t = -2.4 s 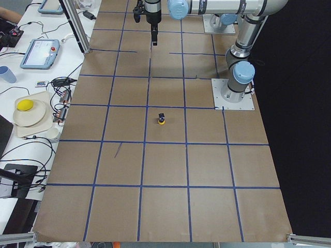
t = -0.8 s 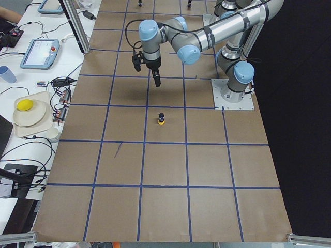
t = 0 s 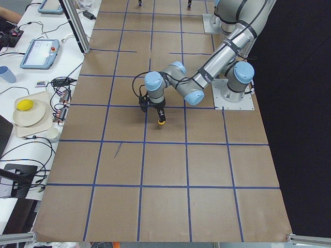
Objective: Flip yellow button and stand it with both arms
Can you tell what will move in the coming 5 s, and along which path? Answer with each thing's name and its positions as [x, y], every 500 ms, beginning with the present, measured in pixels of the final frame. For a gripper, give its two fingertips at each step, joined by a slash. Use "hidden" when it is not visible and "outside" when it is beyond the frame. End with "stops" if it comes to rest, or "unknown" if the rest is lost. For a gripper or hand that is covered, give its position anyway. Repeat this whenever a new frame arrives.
yellow push button with black body: [161, 119] [161, 119] [159, 113] [155, 106] [152, 97] [151, 67] hidden hidden hidden hidden hidden
robot's left gripper: [164, 121]/[160, 109] [164, 123]/[160, 111] [163, 121]/[161, 113] [161, 118]/[160, 113] [154, 99]/[153, 93] [151, 69]/[150, 62] [150, 30]/[150, 23] [152, 5]/outside outside outside outside

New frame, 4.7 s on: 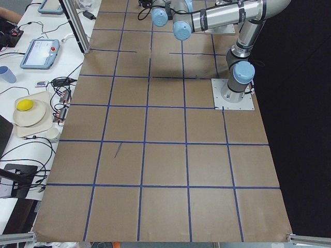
robot's left gripper: outside outside outside outside outside outside outside [149, 19]/[147, 2] [140, 40]/[137, 26] [147, 45]/[144, 34] [156, 44]/[153, 34]
robot's right gripper: outside outside outside outside outside outside outside outside [169, 7]/[166, 5] [165, 3]/[162, 1] [163, 1]/outside

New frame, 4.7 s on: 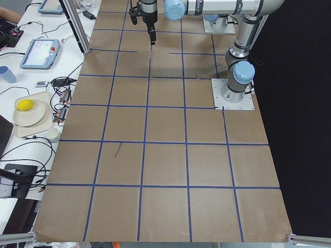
robot's right gripper: [164, 3]/[161, 0] [163, 0]/outside [165, 2]/outside [164, 1]/outside outside outside outside outside outside outside outside

